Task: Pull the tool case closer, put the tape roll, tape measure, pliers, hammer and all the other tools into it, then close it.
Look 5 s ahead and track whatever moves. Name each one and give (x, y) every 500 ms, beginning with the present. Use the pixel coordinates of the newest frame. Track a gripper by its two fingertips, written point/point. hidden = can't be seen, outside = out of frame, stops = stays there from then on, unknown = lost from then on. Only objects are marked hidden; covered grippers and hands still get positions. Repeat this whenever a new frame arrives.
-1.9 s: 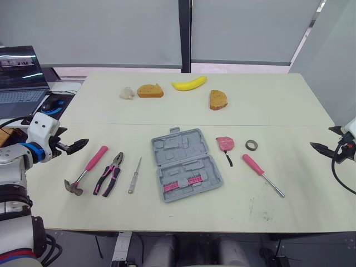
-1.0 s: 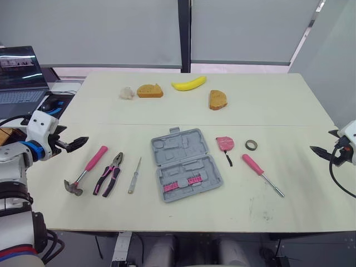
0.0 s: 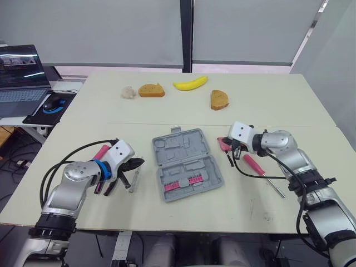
grey plastic tool case: (186, 165) (186, 165) (187, 164) (192, 172) (196, 186) (197, 192) (197, 199) (197, 205) stops
left gripper: (141, 160)/(145, 161) (156, 164)/(158, 165) (160, 164)/(162, 164) (165, 168)/(167, 169) (167, 180)/(169, 181) (168, 186)/(170, 187) (168, 192)/(170, 193) (168, 198)/(169, 199) (166, 199)/(168, 200) (147, 189)/(151, 191) (82, 150)/(100, 153)
right gripper: (223, 139)/(221, 140) (214, 149)/(212, 151) (210, 153)/(209, 154) (216, 166)/(215, 167) (222, 180)/(220, 181) (224, 186)/(223, 187) (225, 193)/(223, 194) (225, 198)/(224, 199) (228, 199)/(227, 201) (250, 192)/(246, 195) (301, 162)/(285, 170)

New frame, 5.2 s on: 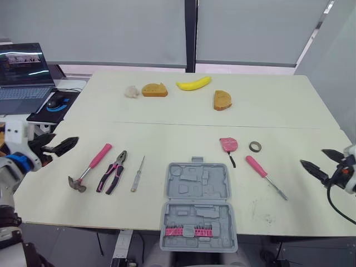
black tape roll: (252, 145) (252, 145) (252, 145) (252, 145) (252, 145) (252, 145) (252, 145) (252, 145) (252, 145) (252, 145) (230, 145)
left gripper: (56, 135)/(79, 137) outside (117, 98)/(136, 109) (135, 106)/(150, 121) (153, 114)/(164, 133) (171, 121)/(178, 146) (181, 124)/(187, 151) (196, 130)/(202, 159) (195, 130)/(201, 159) (195, 131)/(202, 159) (178, 140)/(186, 165)
right gripper: (321, 150)/(300, 160) (354, 159)/(331, 166) (297, 129)/(280, 145) (286, 129)/(272, 147) (276, 130)/(265, 149) (265, 130)/(258, 152) (263, 131)/(256, 152) (257, 136)/(253, 147) (257, 142)/(253, 148) (255, 143)/(254, 147) (233, 144)/(230, 148)

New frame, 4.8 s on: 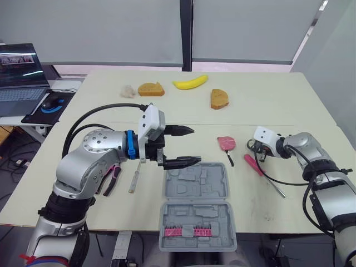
black tape roll: (252, 145) (196, 146) (178, 165) (174, 170) stops
left gripper: (195, 131)/(201, 159) (152, 152)/(162, 173) (143, 157)/(154, 178) (141, 157)/(152, 179) (141, 157)/(151, 179) (141, 157)/(151, 178) (140, 156)/(150, 178) (141, 156)/(151, 178) (141, 156)/(151, 178) (96, 158)/(111, 174) (51, 161)/(70, 170)
right gripper: (255, 143)/(253, 147) (200, 146)/(195, 149) (180, 166)/(177, 169) (175, 170)/(172, 174) (173, 170)/(170, 174) (174, 169)/(171, 173) (175, 168)/(172, 172) (169, 164)/(166, 168) (169, 168)/(167, 171) (219, 164)/(213, 170) (269, 160)/(259, 170)

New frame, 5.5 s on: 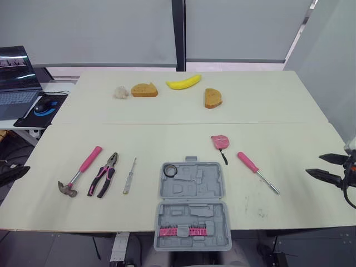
pink tape measure: (225, 144) (225, 144) (225, 144) (225, 144) (225, 144) (225, 144) (222, 143) (224, 150) (231, 162) (246, 191) (250, 204)
left gripper: (7, 164)/(30, 166) (72, 146)/(89, 158) (137, 129)/(149, 149) (174, 134)/(183, 161) (176, 141)/(185, 168) (177, 139)/(186, 166) (177, 140)/(186, 168) (179, 146)/(187, 174) (182, 153)/(189, 181) (188, 167)/(191, 199) (190, 172)/(191, 204)
right gripper: (319, 156)/(305, 170) (285, 150)/(272, 164) (250, 143)/(238, 157) (228, 148)/(217, 158) (225, 151)/(217, 157) (223, 152)/(217, 157) (222, 152)/(218, 155) (228, 160)/(227, 161) (240, 172)/(238, 173) (252, 205)/(250, 206) (253, 219)/(251, 220)

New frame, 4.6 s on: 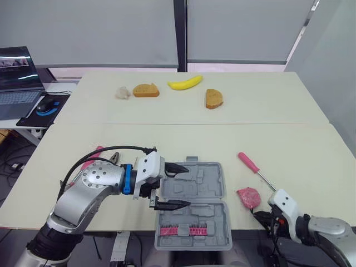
pink tape measure: (249, 198) (250, 206) (250, 207) (250, 208) (250, 208) (249, 207) (248, 200) (239, 186) (220, 176) (214, 174) (212, 173)
left gripper: (190, 171)/(191, 204) (190, 172)/(191, 205) (189, 173)/(191, 207) (193, 179)/(193, 214) (199, 181)/(198, 217) (204, 180)/(203, 218) (204, 181)/(205, 219) (192, 172)/(195, 206) (180, 164)/(186, 196) (176, 161)/(182, 191) (176, 160)/(181, 190)
right gripper: (254, 212)/(253, 214) (253, 220)/(251, 222) (258, 211)/(254, 222) (257, 198)/(257, 222) (253, 192)/(255, 221) (248, 194)/(249, 219) (245, 189)/(246, 211) (238, 176)/(237, 197) (219, 167)/(218, 185) (214, 166)/(212, 182) (213, 164)/(211, 182)

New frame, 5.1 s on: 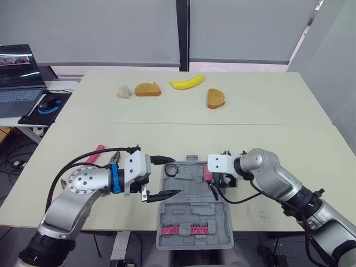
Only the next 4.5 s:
left gripper: (176, 160)/(181, 190) (178, 160)/(182, 190) (178, 159)/(182, 189) (178, 158)/(181, 189) (176, 160)/(179, 190) (170, 157)/(174, 185) (106, 136)/(118, 155) (26, 141)/(49, 149) (24, 144)/(47, 151) (38, 193)/(61, 200)
right gripper: (212, 164)/(211, 182) (209, 152)/(207, 175) (208, 159)/(205, 171) (210, 166)/(205, 178) (209, 165)/(204, 177) (210, 163)/(204, 175) (254, 145)/(246, 166) (324, 147)/(309, 161) (324, 146)/(309, 161) (224, 125)/(220, 151)

